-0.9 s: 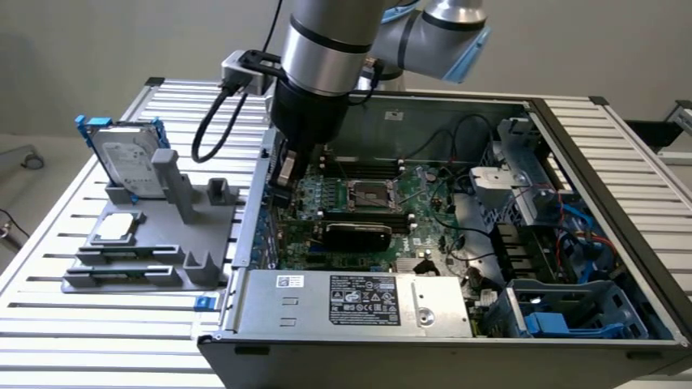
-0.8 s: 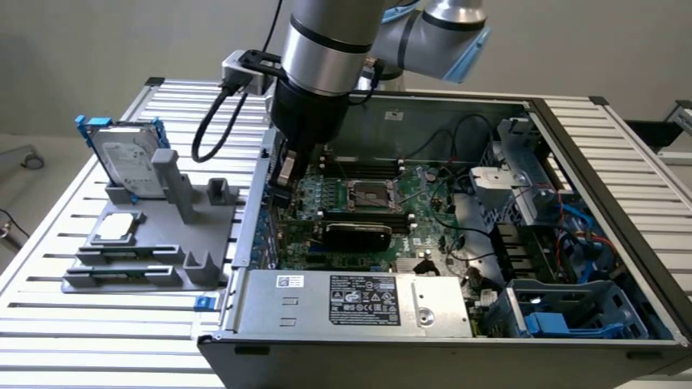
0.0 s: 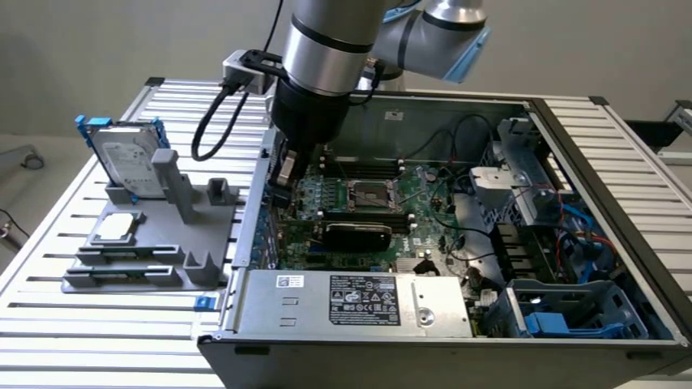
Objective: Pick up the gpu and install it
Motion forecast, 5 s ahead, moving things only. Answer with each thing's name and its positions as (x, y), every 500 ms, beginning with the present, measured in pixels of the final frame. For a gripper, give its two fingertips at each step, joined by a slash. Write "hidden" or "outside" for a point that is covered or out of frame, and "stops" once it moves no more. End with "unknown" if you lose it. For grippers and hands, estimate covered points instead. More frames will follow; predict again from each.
gripper: (282, 204)/(282, 204) (281, 205)/(281, 205) (281, 206)/(281, 206) (281, 207)/(281, 208) (281, 208)/(281, 209) (281, 208)/(280, 209) (284, 208)/(284, 208) (290, 206)/(290, 206) (296, 205)/(296, 205) (307, 207)/(307, 207) (320, 209)/(320, 209)

